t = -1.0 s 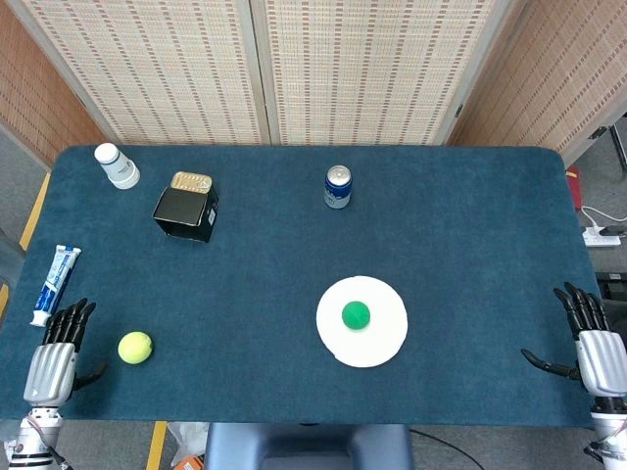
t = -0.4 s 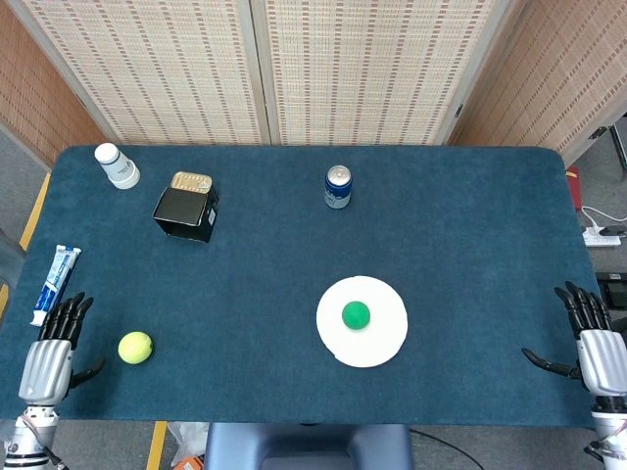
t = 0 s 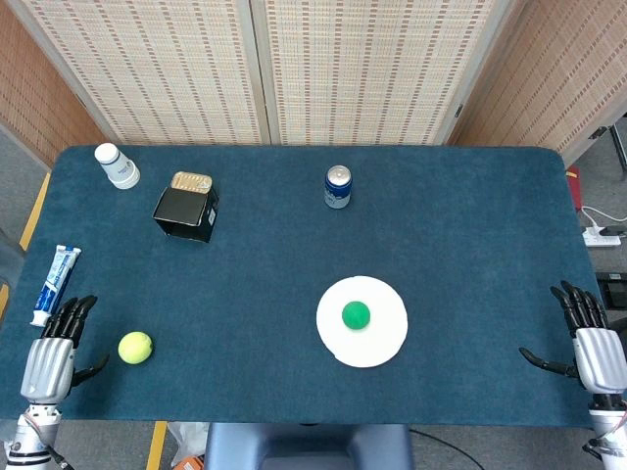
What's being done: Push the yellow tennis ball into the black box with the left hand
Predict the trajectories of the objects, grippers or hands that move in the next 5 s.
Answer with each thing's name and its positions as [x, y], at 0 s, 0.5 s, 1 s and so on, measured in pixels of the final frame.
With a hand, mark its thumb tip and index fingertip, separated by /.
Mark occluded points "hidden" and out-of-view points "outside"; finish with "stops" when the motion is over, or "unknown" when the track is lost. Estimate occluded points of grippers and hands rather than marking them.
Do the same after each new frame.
yellow tennis ball: [135, 348] [135, 348] [135, 348] [135, 348] [135, 348] [139, 336] [144, 321] [148, 308] [161, 287] [177, 253] [184, 223]
left robot hand: [108, 355]/[97, 298] [104, 346]/[89, 358] [115, 389]/[102, 399] [154, 391]/[143, 399] [151, 377]/[139, 386] [157, 361]/[146, 370] [159, 345]/[148, 354] [157, 330]/[146, 339] [171, 313]/[159, 321] [184, 300]/[175, 293] [192, 302]/[188, 263]

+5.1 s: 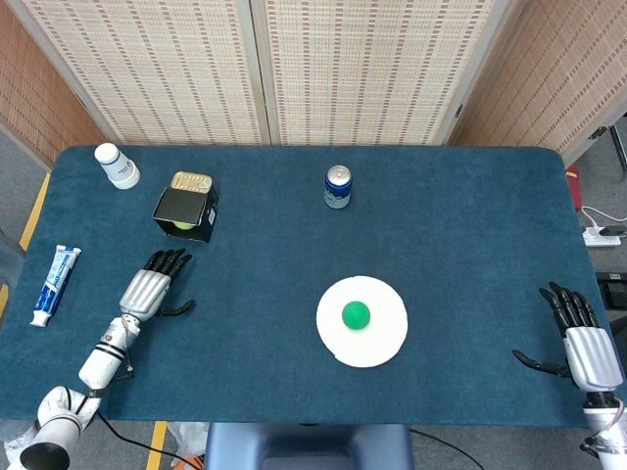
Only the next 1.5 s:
left robot hand: [194, 303]/[191, 257] [194, 303]/[191, 257] [167, 317]/[164, 270] [75, 367]/[57, 325]

